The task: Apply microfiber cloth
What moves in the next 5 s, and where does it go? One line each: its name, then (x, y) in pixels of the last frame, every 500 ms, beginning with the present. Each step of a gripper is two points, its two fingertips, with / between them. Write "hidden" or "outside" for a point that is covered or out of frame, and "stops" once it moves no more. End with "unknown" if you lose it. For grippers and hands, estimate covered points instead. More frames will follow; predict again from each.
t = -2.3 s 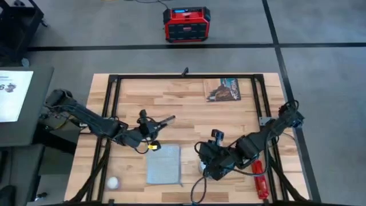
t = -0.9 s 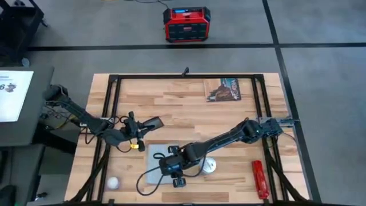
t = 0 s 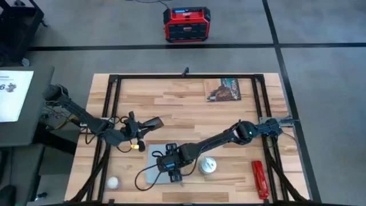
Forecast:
light blue microfiber cloth: (164, 164) (164, 164) (161, 160) (157, 154) (152, 149) (150, 144) (150, 141) (150, 142) (149, 140) (153, 141) (153, 139)
left gripper: (155, 126)/(154, 128) (154, 126)/(153, 128) (153, 127)/(152, 129) (151, 128)/(150, 130) stops
right gripper: (163, 170)/(161, 157) (162, 166)/(161, 161) (159, 160)/(159, 158) (157, 154)/(157, 151) (154, 148)/(155, 145) (151, 140)/(152, 138) (151, 135)/(152, 133) (154, 136)/(155, 134) (152, 134)/(153, 131) (155, 137)/(156, 135) (154, 134)/(155, 131)

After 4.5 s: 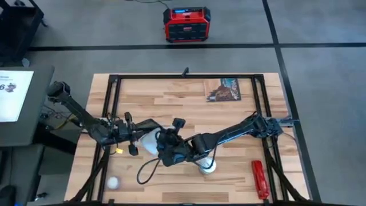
light blue microfiber cloth: (154, 141) (153, 139) (151, 139) (150, 140) (151, 140) (154, 140) (176, 133) (198, 126) (220, 119) (216, 125) (217, 126)
right gripper: (156, 137)/(157, 135) (154, 133)/(155, 131) (153, 133)/(154, 131) (152, 133)/(154, 131) (154, 134)/(155, 132) (157, 136)/(158, 133) (180, 130)/(181, 128) (202, 125)/(204, 123) (225, 120)/(227, 118) (220, 128)/(222, 126) (212, 119)/(220, 112)

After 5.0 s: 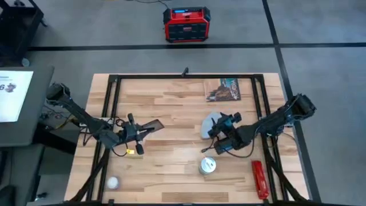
black smartphone: (152, 127) (153, 122) (153, 124) (154, 125) (154, 123) (154, 114) (154, 106) (156, 107) (159, 114) (161, 116) (162, 116)
spray can with straw: (208, 166) (208, 166) (203, 166) (199, 166) (197, 165) stops
left gripper: (155, 128)/(154, 129) (156, 124)/(154, 125) (156, 125)/(155, 127) (156, 126)/(155, 128) (155, 123)/(154, 125) (153, 114)/(153, 116) (151, 104)/(152, 107) (153, 105)/(153, 108) (157, 112)/(157, 114) (159, 113)/(159, 116) (159, 114)/(160, 116)
right gripper: (212, 119)/(220, 112) (218, 131)/(226, 109) (212, 146)/(217, 132) (206, 161)/(209, 155) (201, 164)/(202, 162) (199, 148)/(200, 146) (197, 132)/(197, 131) (188, 120)/(188, 118) (178, 113)/(177, 111) (174, 119)/(171, 115) (173, 119)/(170, 115)

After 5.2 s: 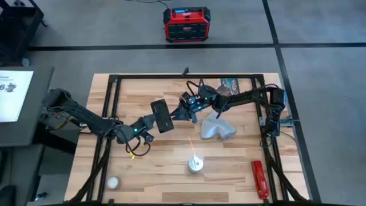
black smartphone: (162, 116) (162, 116) (162, 116) (160, 117) (160, 118) (160, 117) (160, 116) (159, 114) (164, 104) (168, 99) (178, 101)
left gripper: (159, 114)/(160, 117) (159, 114)/(160, 117) (159, 114)/(160, 117) (158, 115)/(158, 118) (158, 116)/(158, 118) (158, 114)/(158, 116) (157, 114)/(158, 116) (158, 110)/(157, 115) (154, 99)/(155, 104) (151, 91)/(154, 96) (153, 96)/(157, 101)
right gripper: (172, 120)/(169, 116) (169, 121)/(167, 117) (166, 122)/(165, 118) (161, 122)/(161, 120) (160, 123)/(161, 122) (161, 122)/(161, 120) (160, 121)/(161, 120) (160, 118)/(161, 117) (166, 107)/(167, 105) (171, 101)/(172, 100) (181, 104)/(181, 102)

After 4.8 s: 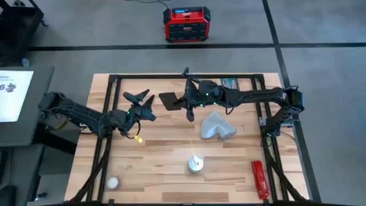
black smartphone: (170, 101) (190, 100) (207, 107) (213, 122) (195, 121) (187, 113) (183, 112) (184, 115) stops
left gripper: (149, 89)/(154, 95) (160, 106)/(161, 109) (172, 128)/(171, 130) (183, 152)/(183, 154) (185, 155)/(184, 158) (188, 149)/(187, 151) (189, 144)/(188, 146) (190, 147)/(189, 149) (192, 150)/(191, 152) (194, 152)/(192, 154) (195, 154)/(193, 156)
right gripper: (173, 104)/(173, 102) (193, 103)/(194, 102) (209, 111)/(210, 109) (213, 126)/(214, 124) (196, 124)/(197, 122) (188, 116)/(189, 114) (184, 114)/(185, 113) (185, 118)/(185, 116) stops

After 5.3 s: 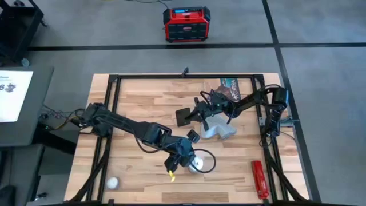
black smartphone: (184, 117) (184, 117) (188, 114) (193, 110) (193, 109) (195, 109) (198, 108) (198, 108) (198, 109) (204, 105) (205, 107)
right gripper: (185, 120)/(185, 118) (185, 119)/(185, 117) (189, 116)/(189, 114) (194, 113)/(194, 111) (194, 112)/(194, 111) (196, 111)/(196, 110) (198, 110)/(199, 109) (198, 111)/(199, 109) (198, 111)/(199, 109) (204, 107)/(205, 105) (205, 109)/(206, 108)

